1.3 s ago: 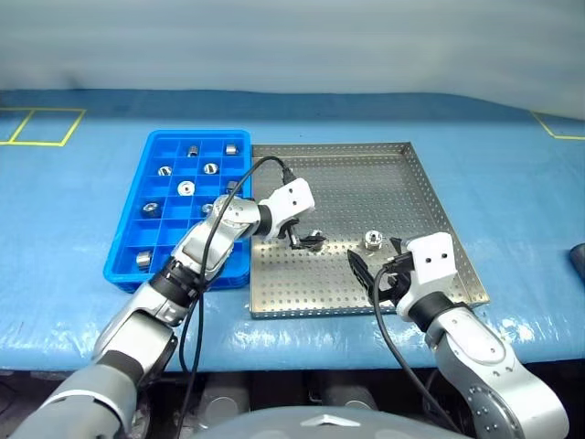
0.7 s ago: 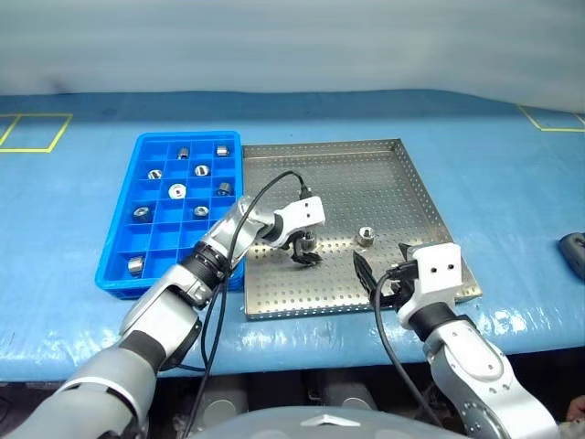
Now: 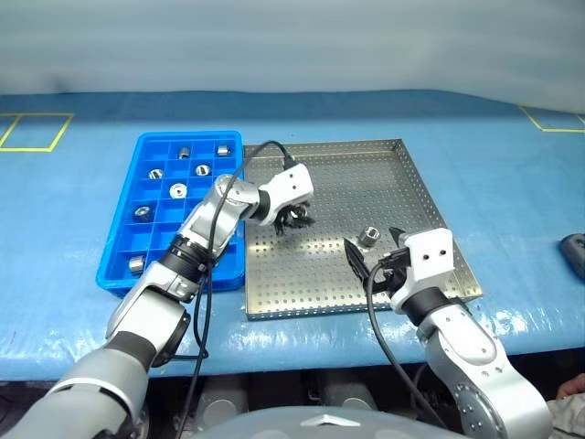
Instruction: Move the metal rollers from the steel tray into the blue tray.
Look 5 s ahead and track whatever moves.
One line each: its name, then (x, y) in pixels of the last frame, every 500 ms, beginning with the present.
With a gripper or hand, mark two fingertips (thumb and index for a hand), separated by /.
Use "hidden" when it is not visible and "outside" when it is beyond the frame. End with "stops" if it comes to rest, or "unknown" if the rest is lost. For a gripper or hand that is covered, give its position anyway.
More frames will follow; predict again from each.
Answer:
metal roller: (299, 211) (234, 173) (190, 200) (180, 221) hidden hidden hidden (133, 258) (131, 258) (133, 258) (153, 245)
metal roller: (369, 237) hidden hidden hidden hidden (371, 238) (355, 232) (338, 226) (335, 224) (342, 194) (281, 171)
left gripper: (315, 221)/(303, 206) (251, 170)/(229, 165) (202, 197)/(181, 196) (196, 212)/(169, 212) (230, 201)/(185, 192) (315, 197)/(279, 170) (338, 216)/(310, 190) (362, 235)/(340, 211) (353, 229)/(334, 212) (360, 198)/(340, 186) (300, 173)/(277, 163)
right gripper: (344, 238)/(389, 228) (311, 231)/(351, 212) (301, 236)/(337, 215) (301, 238)/(338, 218) (315, 241)/(355, 224) (350, 247)/(395, 237) (357, 249)/(405, 244) (365, 252)/(414, 251) (363, 246)/(412, 244) (355, 235)/(404, 228) (321, 223)/(366, 209)
human hand: (562, 394)/(557, 400) (563, 404)/(557, 410) (563, 409)/(557, 415) (563, 409)/(556, 415) (561, 408)/(555, 414) (555, 395)/(548, 402) (538, 369)/(531, 377) (521, 343)/(513, 352) (521, 344)/(512, 353) (522, 346)/(513, 356) (558, 393)/(552, 400)

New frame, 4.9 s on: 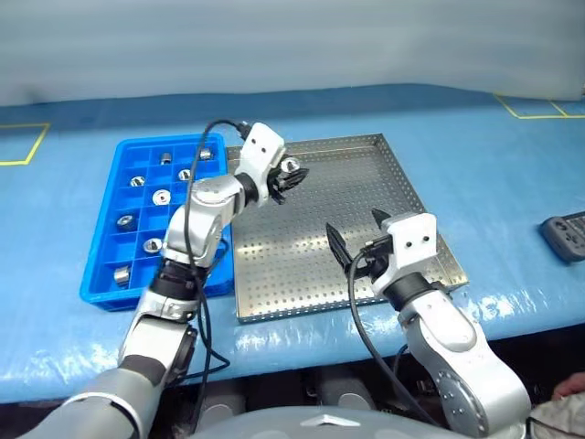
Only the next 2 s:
metal roller: (153, 245) hidden hidden (169, 236) hidden
metal roller: (290, 166) (245, 190) (224, 205) (220, 221) hidden
left gripper: (309, 169)/(286, 158) (263, 190)/(239, 182) (240, 205)/(218, 199) (234, 221)/(212, 215) (241, 216)/(200, 206)
right gripper: (326, 222)/(372, 209) (300, 227)/(341, 209) (298, 231)/(338, 213) (298, 234)/(337, 215) (305, 236)/(345, 219)

